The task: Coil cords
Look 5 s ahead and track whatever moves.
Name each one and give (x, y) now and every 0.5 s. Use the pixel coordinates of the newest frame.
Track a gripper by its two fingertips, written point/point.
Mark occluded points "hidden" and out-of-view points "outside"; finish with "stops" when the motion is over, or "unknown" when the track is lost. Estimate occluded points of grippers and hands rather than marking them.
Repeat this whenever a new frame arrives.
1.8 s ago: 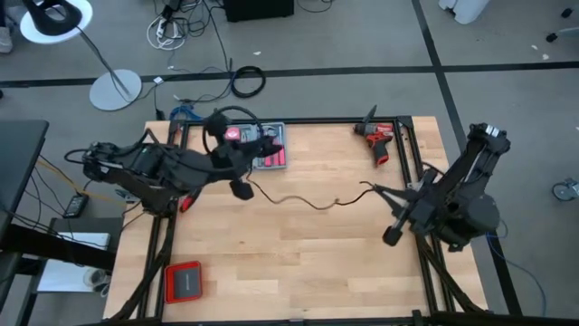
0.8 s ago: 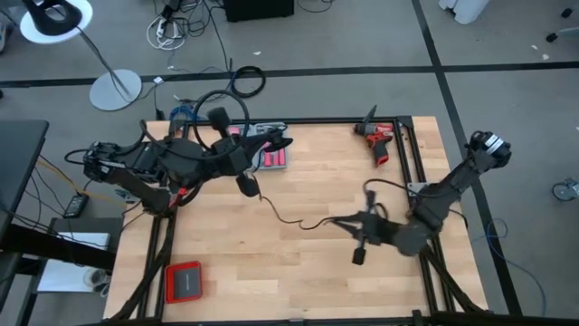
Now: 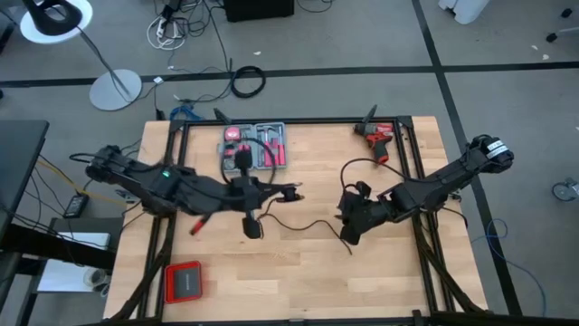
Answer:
thin black cord: (299, 222) (302, 231) (297, 232) (293, 222) (291, 217) stops
robot's left gripper: (285, 187)/(285, 187) (297, 214)/(297, 214) (285, 198)/(285, 198) (277, 176)/(277, 176) (273, 165)/(273, 165) (271, 164)/(271, 164) (271, 163)/(271, 163) (272, 164)/(272, 164) stops
robot's right gripper: (335, 217)/(337, 209) (315, 225)/(316, 217) (306, 233)/(307, 225) (294, 221)/(296, 213) (292, 221)/(293, 214) (289, 222)/(290, 216) (281, 227)/(282, 221) (281, 234)/(281, 228) (279, 230)/(280, 224) (278, 219)/(278, 217) (283, 218)/(283, 218)

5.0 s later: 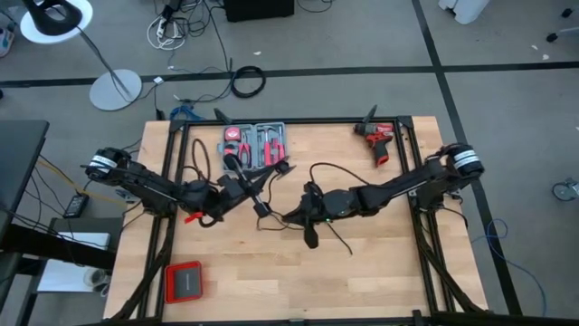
thin black cord: (290, 216) (302, 207) (311, 195) (308, 200) (306, 205) (305, 205) (306, 201) (311, 193) (316, 185) stops
robot's left gripper: (275, 167)/(275, 167) (274, 166)/(274, 166) (271, 171)/(271, 171) (271, 162)/(271, 162) (263, 159)/(263, 159) (276, 180)/(276, 180) (279, 174)/(279, 174) (281, 174)/(281, 174) (279, 177)/(279, 177) (284, 187)/(284, 187) (278, 178)/(278, 178)
robot's right gripper: (283, 218)/(283, 218) (315, 193)/(315, 193) (331, 184)/(331, 184) (308, 230)/(308, 230) (324, 204)/(324, 203) (333, 175)/(333, 175) (302, 219)/(302, 218) (313, 199)/(313, 198) (338, 166)/(338, 166) (345, 160)/(345, 159) (345, 168)/(345, 168)

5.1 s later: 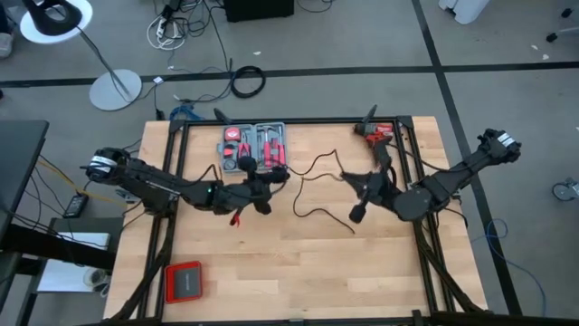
thin black cord: (316, 183) (299, 199) (297, 208) (295, 213) (299, 218) (304, 221) (306, 222) (307, 222) (309, 222) (312, 220) (318, 211)
robot's left gripper: (277, 173)/(277, 173) (279, 158)/(279, 158) (278, 158)/(278, 158) (276, 150)/(276, 150) (294, 151)/(294, 151) (318, 151)/(318, 151) (322, 152)/(322, 152) (321, 158)/(321, 158) (316, 166)/(316, 166) (301, 173)/(301, 173) (294, 185)/(294, 185)
robot's right gripper: (341, 174)/(341, 174) (309, 213)/(309, 213) (296, 226)/(296, 226) (299, 241)/(299, 241) (290, 254)/(290, 254) (299, 252)/(299, 252) (303, 247)/(303, 247) (307, 237)/(307, 236) (317, 219)/(317, 219) (336, 212)/(336, 212) (360, 183)/(360, 183)

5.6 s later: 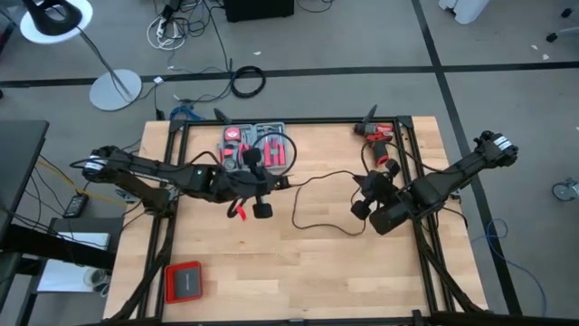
thin black cord: (326, 201) (319, 199) (318, 206) (315, 207) (314, 208) (320, 208) (324, 207) (324, 203) (318, 200) (312, 204) (314, 204)
robot's left gripper: (281, 177)/(281, 177) (279, 182)/(279, 182) (295, 174)/(295, 174) (304, 170)/(304, 170) (311, 174)/(311, 174) (313, 177)/(313, 177) (303, 181)/(303, 181) (297, 184)/(297, 184) (297, 181)/(297, 181) (299, 177)/(299, 177) (305, 176)/(305, 176)
robot's right gripper: (354, 177)/(354, 177) (346, 173)/(346, 173) (324, 198)/(324, 198) (309, 211)/(309, 211) (307, 204)/(307, 204) (317, 197)/(317, 196) (342, 185)/(342, 184) (357, 169)/(357, 169) (327, 176)/(327, 176) (301, 196)/(301, 195) (304, 198)/(304, 198)

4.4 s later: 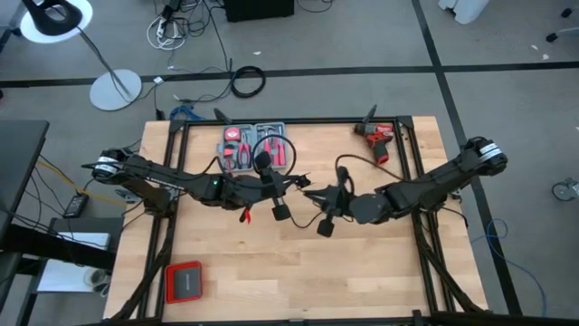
robot's left gripper: (298, 177)/(298, 177) (305, 176)/(305, 176) (308, 182)/(308, 182) (308, 186)/(308, 186) (308, 189)/(308, 189) (308, 188)/(308, 188) (308, 188)/(308, 188) (299, 189)/(299, 189) (296, 188)/(296, 188) (291, 175)/(291, 175) (296, 172)/(296, 172)
robot's right gripper: (305, 193)/(305, 193) (299, 201)/(300, 200) (315, 192)/(315, 191) (324, 187)/(325, 186) (323, 198)/(324, 196) (325, 200)/(326, 199) (327, 199)/(327, 198) (334, 191)/(334, 190) (327, 179)/(327, 179) (311, 185)/(311, 185) (297, 198)/(297, 198)

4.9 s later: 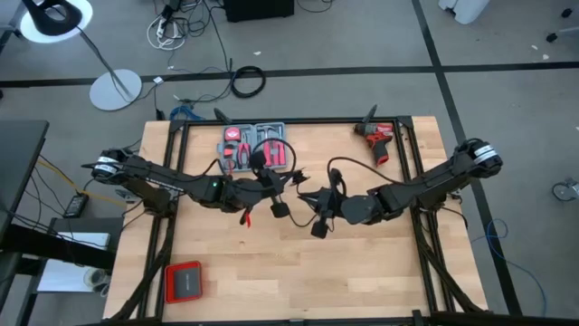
robot's left gripper: (294, 172)/(294, 172) (302, 173)/(302, 173) (305, 175)/(305, 175) (307, 176)/(307, 176) (305, 176)/(305, 176) (305, 177)/(305, 177) (305, 177)/(305, 177) (305, 178)/(305, 178) (304, 178)/(304, 178) (304, 178)/(304, 178) (303, 188)/(303, 188)
robot's right gripper: (299, 196)/(299, 196) (295, 196)/(296, 196) (305, 193)/(306, 191) (314, 198)/(316, 195) (318, 204)/(320, 200) (322, 209)/(324, 206) (324, 212)/(325, 209) (325, 215)/(327, 212) (328, 218)/(330, 215) (329, 217)/(330, 216) (343, 199)/(343, 199)

